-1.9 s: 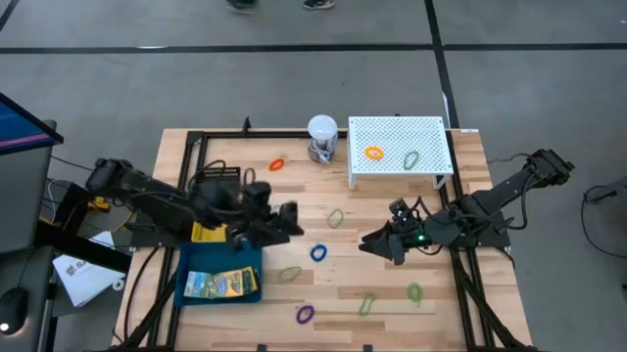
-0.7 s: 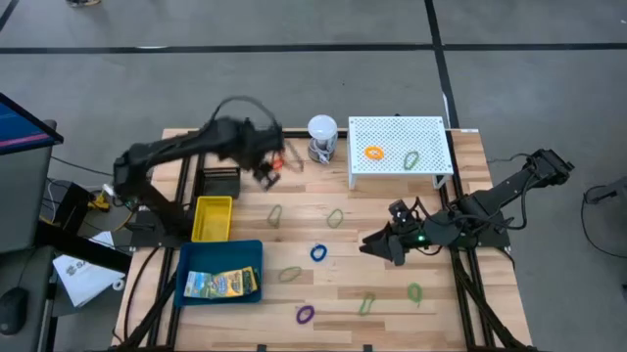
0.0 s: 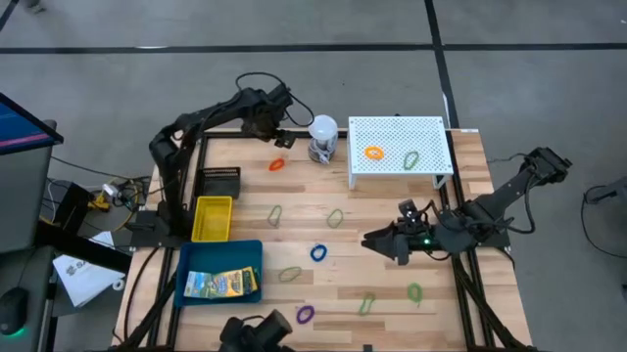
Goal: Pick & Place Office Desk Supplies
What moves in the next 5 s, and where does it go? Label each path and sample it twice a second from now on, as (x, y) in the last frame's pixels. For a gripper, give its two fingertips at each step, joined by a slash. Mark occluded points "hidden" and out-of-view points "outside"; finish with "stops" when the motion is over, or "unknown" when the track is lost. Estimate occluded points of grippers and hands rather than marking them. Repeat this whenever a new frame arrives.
robot's left gripper: (269, 143)/(281, 147) (261, 156)/(270, 160) (266, 165)/(276, 163) (270, 161)/(276, 155) (274, 163)/(277, 157) (274, 175)/(277, 168) (273, 174)/(276, 168) (270, 178)/(272, 175) (267, 154)/(267, 153) (221, 103)/(222, 102) (217, 151)/(217, 152)
robot's right gripper: (362, 243)/(364, 237) (362, 244)/(365, 238) (362, 244)/(365, 238) (365, 245)/(367, 240) (365, 245)/(367, 240) (365, 245)/(368, 240) (365, 245)/(368, 240) (366, 246)/(369, 242) (366, 247)/(369, 242) (371, 258)/(372, 251) (370, 259)/(372, 251)

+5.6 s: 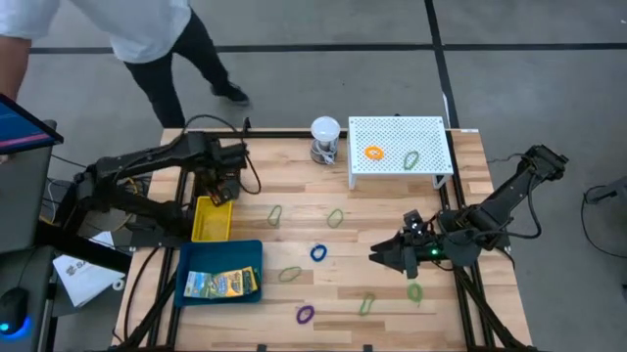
red-orange hair tie: hidden (200, 206) (194, 221) (203, 224) (208, 222) (214, 220) (217, 219) hidden (217, 219) stops
robot's left gripper: (210, 182)/(211, 183) (199, 201)/(199, 201) (192, 213)/(192, 213) (200, 217)/(200, 218) (203, 216)/(206, 218) (205, 213)/(214, 219) (263, 220)/(266, 226) (287, 297)/(283, 309) (297, 309)/(297, 321) (301, 302)/(303, 313) (301, 305)/(303, 314)
robot's right gripper: (369, 256)/(371, 248) (369, 257)/(371, 250) (369, 257)/(371, 250) (369, 257)/(371, 249) (369, 257)/(371, 249) (369, 257)/(371, 250) (368, 254)/(370, 247) (374, 269)/(375, 261) (386, 288)/(385, 277) (393, 297)/(391, 285) (393, 297)/(391, 285)

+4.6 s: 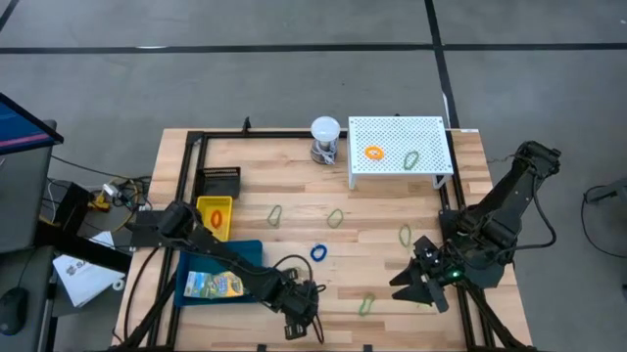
purple hair tie: hidden hidden (315, 304) hidden (211, 224) (208, 226) (208, 227) stops
robot's left gripper: (301, 304)/(303, 314) (301, 304)/(303, 314) (310, 300)/(311, 300) (297, 208)/(297, 208) (229, 215)/(229, 215) (203, 224)/(203, 224) (203, 225)/(203, 225) (201, 220)/(211, 222) (241, 216)/(248, 221) (290, 240)/(293, 248) (320, 236)/(322, 246)
robot's right gripper: (393, 297)/(391, 285) (393, 297)/(391, 285) (393, 297)/(390, 284) (389, 291)/(387, 279) (379, 277)/(379, 266) (376, 275)/(376, 264) (375, 274)/(376, 263) (375, 274)/(376, 263) (376, 275)/(376, 264) (376, 276)/(376, 266) (380, 282)/(380, 271)

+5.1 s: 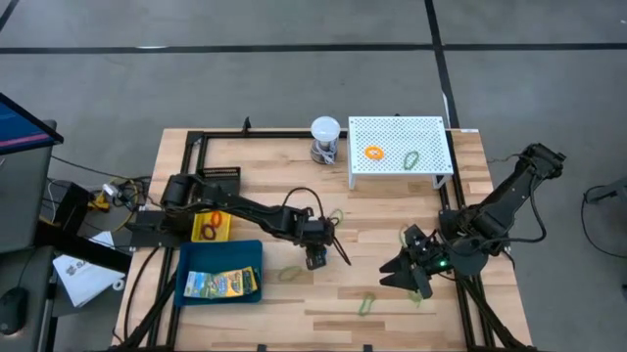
blue hair tie: hidden hidden (318, 252) hidden hidden (212, 213) (210, 219) (210, 222) (212, 222) stops
robot's left gripper: (320, 237)/(323, 246) (319, 239)/(321, 249) (317, 244)/(319, 248) (324, 239)/(324, 239) (273, 210)/(273, 210) (211, 206)/(211, 206) (206, 214)/(206, 214) (209, 214)/(209, 214) (206, 209)/(212, 214) (204, 204)/(216, 213) (197, 204)/(211, 211)
robot's right gripper: (380, 282)/(380, 271) (381, 283)/(380, 272) (381, 283)/(380, 272) (381, 283)/(380, 272) (379, 280)/(380, 269) (376, 274)/(377, 262) stops

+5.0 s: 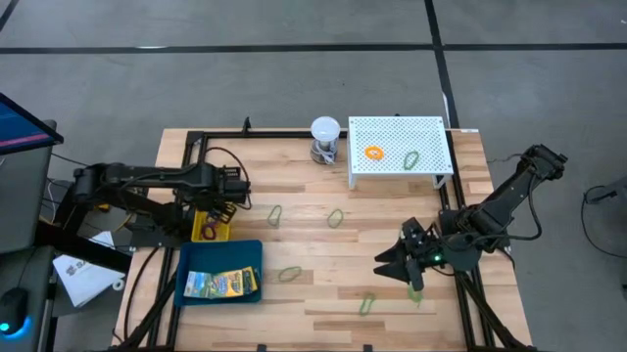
green hair tie: (414, 292) (414, 292) (414, 292) hidden hidden hidden hidden (348, 229) (340, 236) (335, 241) (337, 241)
robot's left gripper: (197, 204)/(211, 211) (214, 209)/(215, 209) (241, 213)/(247, 216) (291, 193)/(295, 195) (295, 189)/(297, 191) (294, 187)/(296, 189) (297, 223)/(298, 228) (331, 237)/(334, 252) (334, 230)/(339, 251) (335, 233)/(339, 248) (336, 243)/(336, 243)
robot's right gripper: (374, 270)/(375, 259) (374, 270)/(375, 260) (403, 280)/(413, 272) (408, 301)/(422, 295) (410, 305)/(424, 299) (420, 301)/(420, 301) (383, 262)/(383, 262) (350, 228)/(350, 228) (340, 235)/(340, 235) stops

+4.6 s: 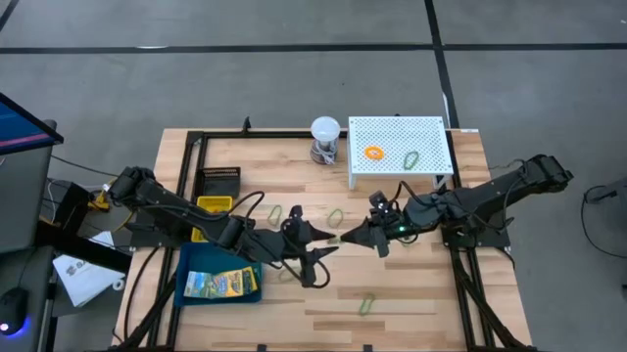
green hair tie: (335, 241) (337, 242) hidden hidden hidden hidden hidden (221, 226) stops
robot's left gripper: (336, 236)/(339, 246) (336, 243)/(337, 243) (272, 239)/(272, 240) (215, 206)/(216, 206) (213, 213)/(214, 213) (214, 213)/(215, 213) (207, 209)/(217, 213) (263, 210)/(273, 217) (300, 192)/(303, 200) stops
robot's right gripper: (341, 238)/(341, 238) (340, 237)/(340, 233) (339, 235)/(341, 228) (340, 236)/(344, 229) (340, 235)/(344, 228) (340, 235)/(344, 229) (340, 235)/(344, 229) (343, 219)/(352, 215) (371, 162)/(385, 157) (373, 156)/(389, 151) (373, 154)/(384, 150)

